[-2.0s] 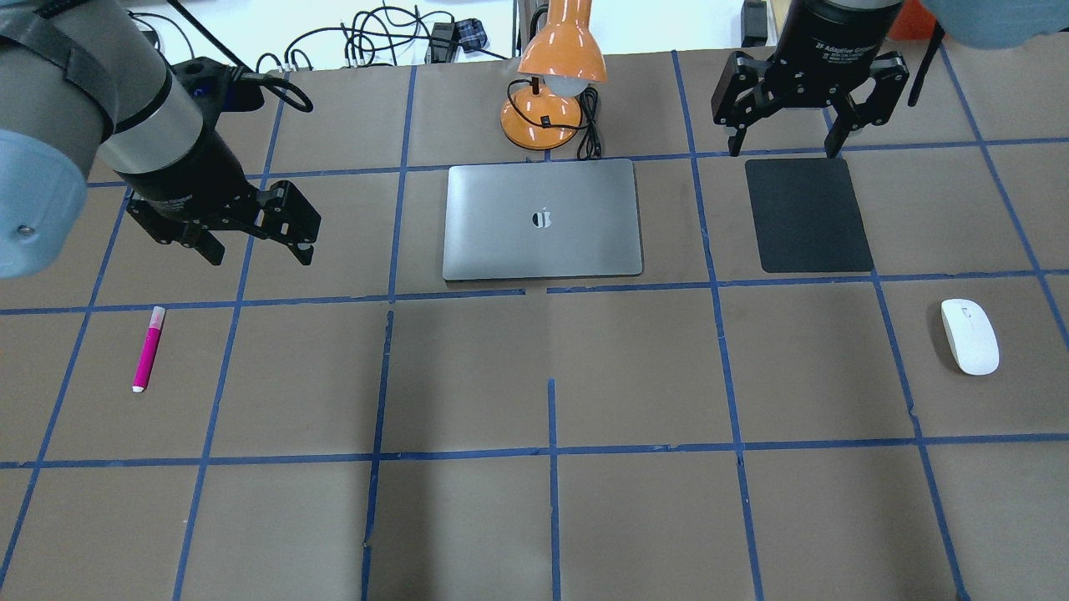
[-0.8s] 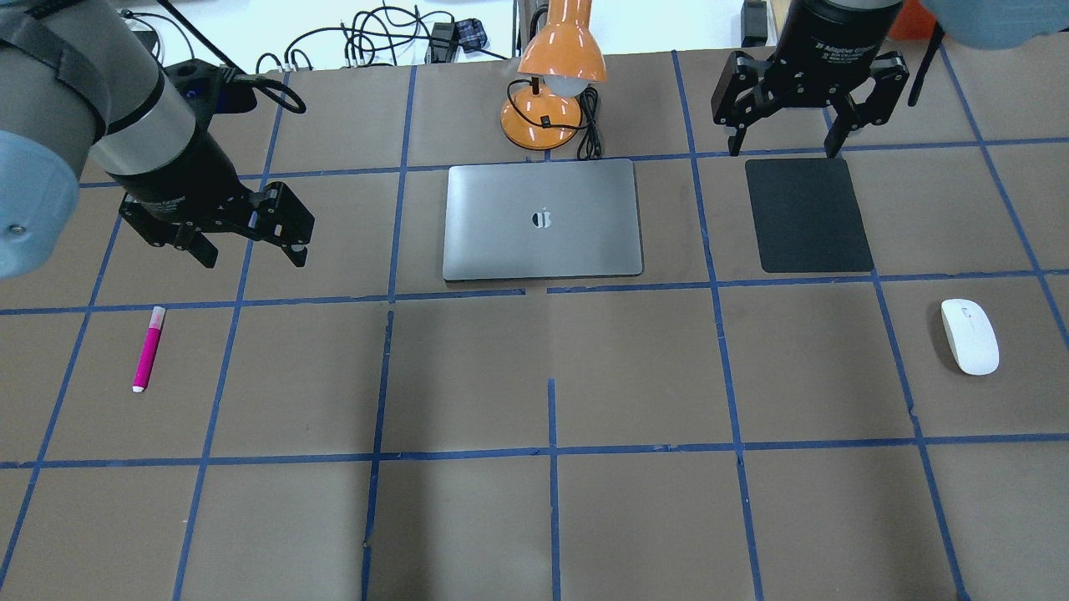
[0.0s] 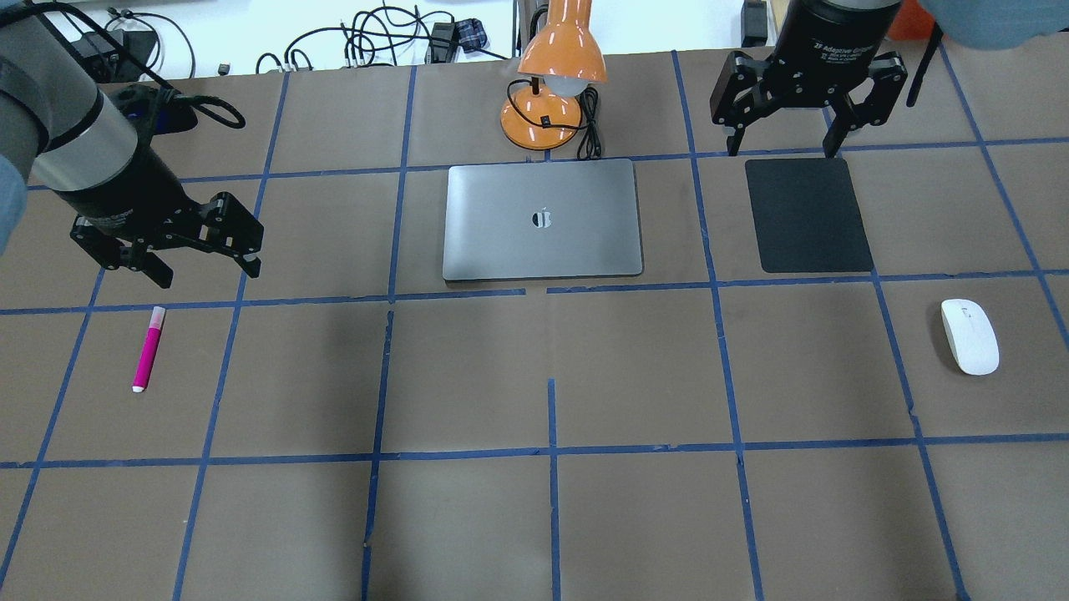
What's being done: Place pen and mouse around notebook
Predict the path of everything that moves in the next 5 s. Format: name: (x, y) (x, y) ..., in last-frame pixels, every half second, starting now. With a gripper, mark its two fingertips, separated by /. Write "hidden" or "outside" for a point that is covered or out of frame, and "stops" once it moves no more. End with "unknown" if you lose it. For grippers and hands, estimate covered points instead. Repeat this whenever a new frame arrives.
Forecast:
pink marker pen: (149, 349) (149, 349) (149, 349) (149, 349) (149, 349) (149, 349) (140, 338) (125, 319) (110, 300) (194, 276) (292, 251)
white computer mouse: (969, 336) (969, 336) (969, 336) (969, 336) (969, 336) (969, 336) (952, 304) (923, 251) (894, 197) (853, 198) (809, 206)
robot's left gripper: (175, 281)/(255, 272) (122, 296)/(203, 283) (68, 292)/(143, 285) (66, 307)/(129, 310) (95, 332)/(151, 333) (116, 341)/(167, 340) (136, 346)/(164, 345) (137, 346)/(147, 346) (107, 303)/(118, 303) (170, 254)/(181, 251) (282, 242)/(292, 236)
robot's right gripper: (734, 150)/(823, 152) (756, 154)/(844, 157) (887, 207)/(966, 211) (960, 299)/(1031, 299) (946, 328)/(1012, 328) (945, 328)/(1010, 327) (947, 331)/(999, 329) (963, 299)/(1005, 298) (892, 196)/(933, 195) (788, 192)/(825, 192) (782, 198)/(821, 198)

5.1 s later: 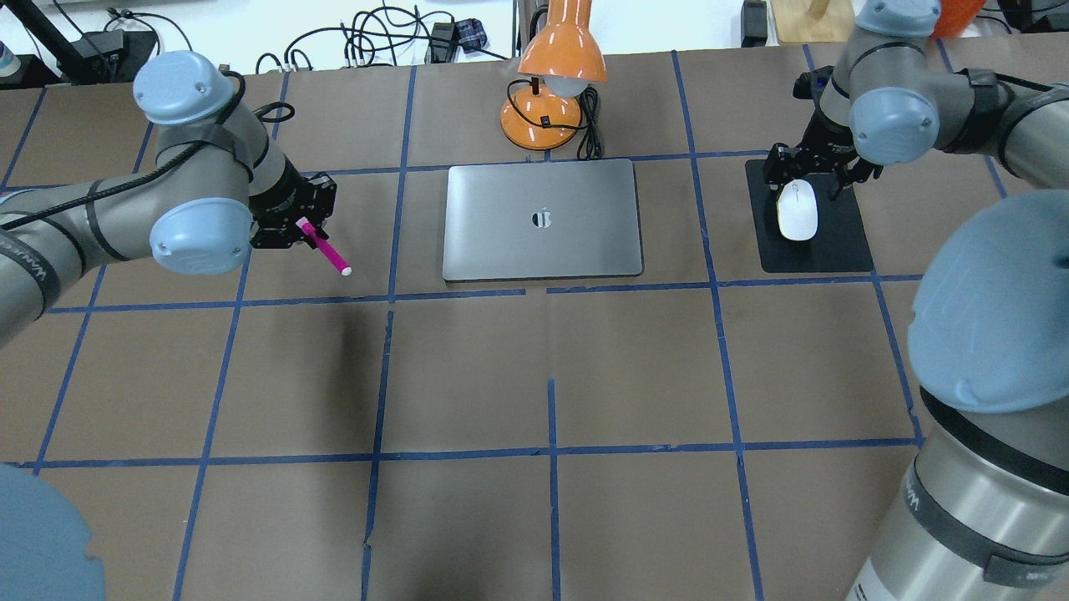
pink marker pen: (321, 244) (414, 259) (472, 287) (520, 314) (539, 329) (548, 335) stops
robot's left gripper: (314, 243)/(322, 236) (406, 259)/(413, 251) (469, 286)/(473, 276) (515, 321)/(517, 311) (531, 335)/(533, 325) (541, 341)/(543, 331) (542, 346)/(545, 328) (525, 335)/(545, 283) (456, 271)/(498, 225) (377, 230)/(434, 193) (289, 209)/(360, 185)
robot's right gripper: (779, 195)/(827, 195) (787, 162)/(849, 160) (765, 139)/(837, 131) (736, 147)/(823, 142) (737, 166)/(827, 161) (749, 150)/(837, 147) (747, 147)/(835, 146) (744, 149)/(832, 148) (742, 154)/(830, 153) stops

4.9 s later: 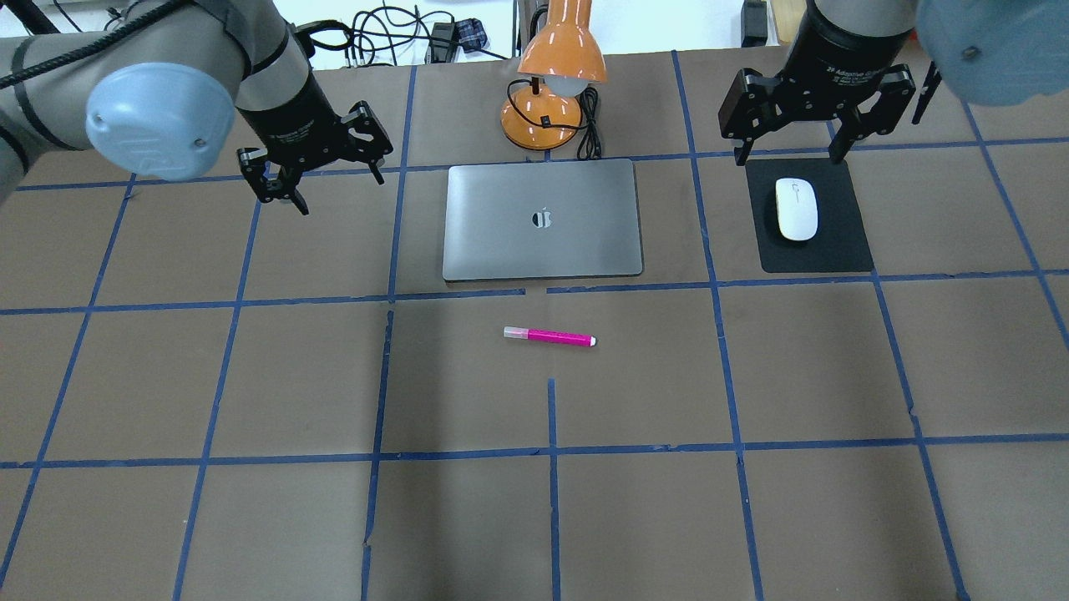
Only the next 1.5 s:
robot's left gripper: (311, 210)/(378, 182) (234, 217)/(313, 202) (217, 226)/(300, 218) (213, 237)/(298, 232)

